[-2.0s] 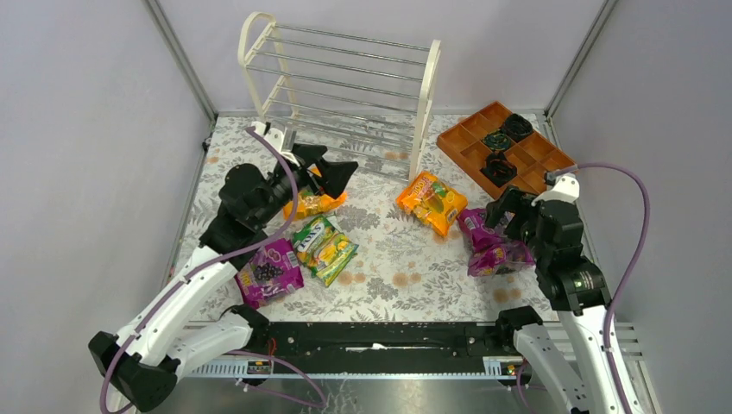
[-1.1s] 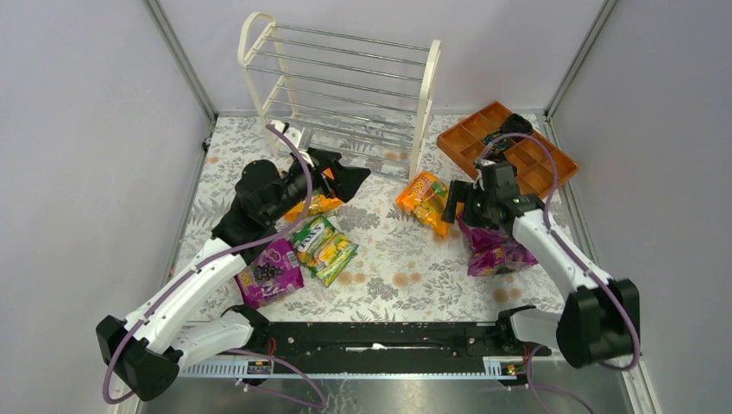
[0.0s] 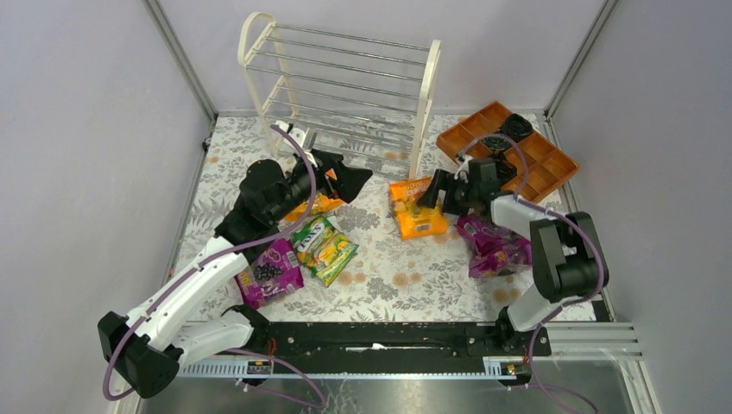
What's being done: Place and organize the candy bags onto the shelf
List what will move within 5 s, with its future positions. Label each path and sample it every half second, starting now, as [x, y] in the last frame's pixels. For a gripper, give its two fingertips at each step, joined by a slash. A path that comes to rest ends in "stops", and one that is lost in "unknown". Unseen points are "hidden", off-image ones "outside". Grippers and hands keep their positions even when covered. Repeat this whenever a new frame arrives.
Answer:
orange candy bag: [419, 207] [388, 209] [388, 209] [390, 207] [390, 207] [387, 213] [386, 218] [386, 225] stops
robot's left gripper: [345, 157]/[372, 170] [355, 171]/[382, 178] [321, 204]/[348, 199] [334, 228]/[353, 214] [342, 231]/[356, 214] [351, 235]/[360, 213] [376, 233]/[383, 210] [384, 241]/[392, 225] [381, 235]/[388, 227] [376, 232]/[383, 226] [375, 234]/[385, 225]
robot's right gripper: [417, 203]/[439, 209] [396, 223]/[422, 225] [381, 240]/[405, 233] [369, 237]/[388, 238] [375, 231]/[380, 232] [373, 227]/[373, 227] [371, 230]/[371, 230] [370, 241]/[370, 241] [367, 248]/[388, 247] [400, 213]/[427, 215] [397, 210]/[412, 217]

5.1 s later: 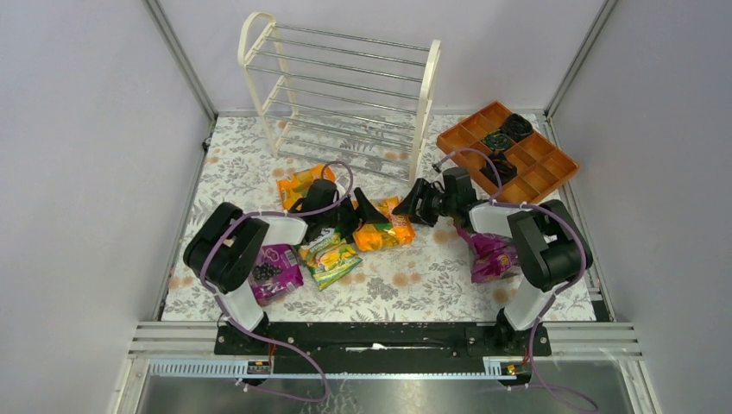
orange candy bag: [382, 224] [382, 223] [370, 202] [341, 123] [366, 68] [393, 50] [398, 51] [401, 52] [400, 58] stops
robot's left gripper: [374, 234]/[388, 220] [379, 229]/[385, 218] [367, 209]/[370, 201] [340, 128]/[342, 122] [365, 74]/[366, 64] [389, 57]/[392, 47] [396, 58]/[400, 49] [403, 59]/[414, 37] [403, 71]/[420, 45] [401, 88]/[418, 61] [384, 86]/[393, 70]
robot's right gripper: [394, 211]/[406, 218] [394, 212]/[403, 220] [407, 203]/[427, 208] [427, 215]/[455, 218] [433, 216]/[461, 218] [435, 220]/[463, 223] [435, 223]/[463, 226] [433, 224]/[460, 228] [432, 224]/[458, 228] [429, 228]/[455, 233] [427, 227]/[453, 231]

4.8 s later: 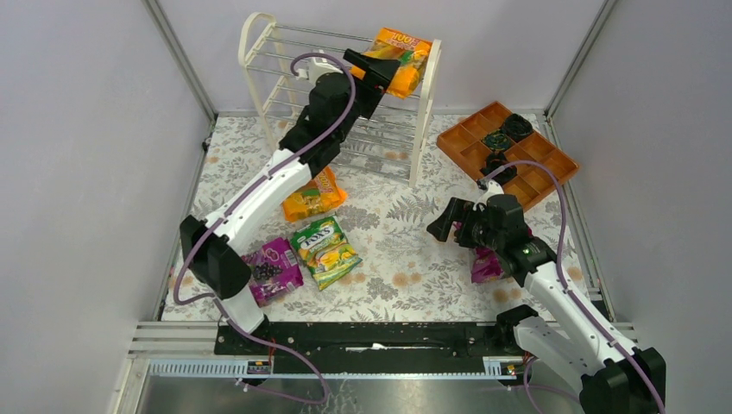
orange candy bag: [311, 192] [311, 192] [311, 192] [311, 192] [311, 192] [311, 192] [311, 192] [319, 189] [321, 190] [317, 176] [297, 105]
robot's left gripper: [384, 89]/[398, 63] [394, 84]/[398, 77] [391, 100]/[404, 79] [341, 135]/[367, 128] [318, 228]/[346, 223] [270, 200]/[287, 177] [284, 210]/[293, 187] [301, 208]/[306, 194] [308, 201]/[308, 196] [304, 184]/[304, 180] [282, 117]/[282, 115]

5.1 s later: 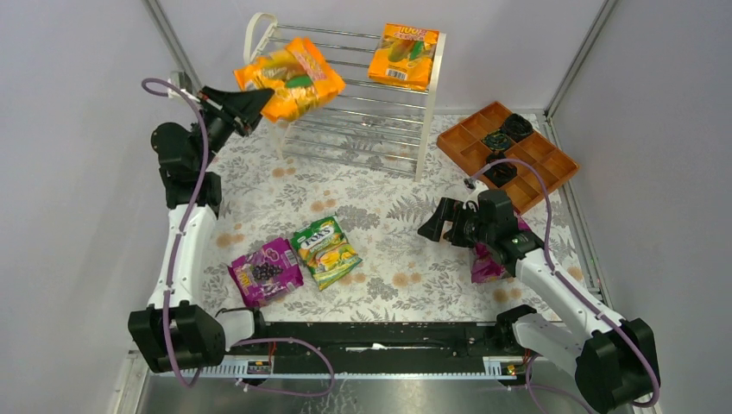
orange candy bag: [291, 80] [325, 30] [341, 40] [344, 42] stops
robot's left gripper: [273, 90]/[272, 88] [312, 40]/[311, 38] [333, 48]/[333, 46] [341, 51]/[340, 49] [343, 77]/[341, 60] [319, 117]/[333, 104] [327, 216]/[352, 210] [305, 236]/[333, 224] [274, 252]/[295, 240] [294, 249]/[319, 239] [303, 235]/[330, 226]
robot's right gripper: [419, 231]/[442, 235] [421, 230]/[446, 234] [423, 230]/[448, 234] [423, 230]/[448, 234] [423, 229]/[448, 234] [424, 234]/[448, 238] [420, 235]/[443, 239] [419, 236]/[442, 241] [416, 238]/[439, 243] [374, 256]/[396, 259] [344, 258]/[353, 262]

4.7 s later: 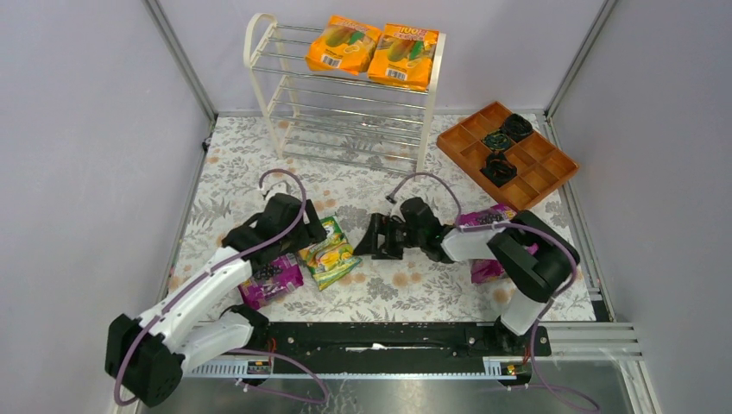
green and yellow candy bag: [327, 252] [324, 253] [352, 236] [361, 224] [361, 222] [369, 218] [376, 213] [374, 185] [366, 149] [368, 122] [384, 125]
robot's left gripper: [298, 242]/[325, 232] [309, 234]/[335, 225] [349, 232]/[367, 225] [349, 247]/[357, 228] [368, 239]/[367, 211] [371, 226]/[370, 209] [374, 215]/[373, 208] [365, 197]/[365, 193] [353, 149]/[355, 146] [360, 124]/[362, 122] [378, 121]/[382, 116]
robot's right gripper: [354, 252]/[372, 256] [346, 260]/[347, 261] [377, 242]/[377, 242] [381, 219]/[381, 219] [378, 215]/[378, 215] [381, 216]/[381, 216] [381, 219]/[382, 224] [408, 203]/[427, 209] [429, 216]/[456, 220] [443, 218]/[470, 223] [444, 219]/[470, 224]

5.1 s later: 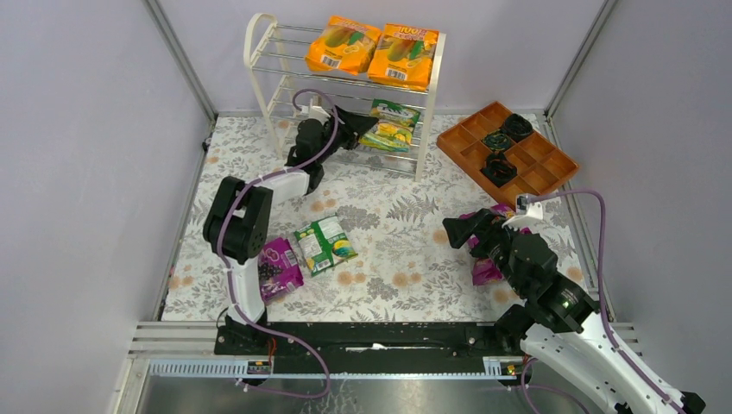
green and yellow candy bag: [389, 126] [390, 126] [391, 126] [392, 125] [396, 118] [389, 107] [397, 107] [400, 112] stops
robot's left gripper: [372, 126]/[376, 118] [361, 136]/[370, 114] [381, 156]/[384, 137] [393, 137]/[394, 132] [403, 124]/[403, 121] [386, 101]/[385, 99] [401, 101]/[400, 99] [408, 117]/[408, 115] [409, 130]/[410, 122] [396, 145]/[398, 134] [386, 138]/[387, 136]

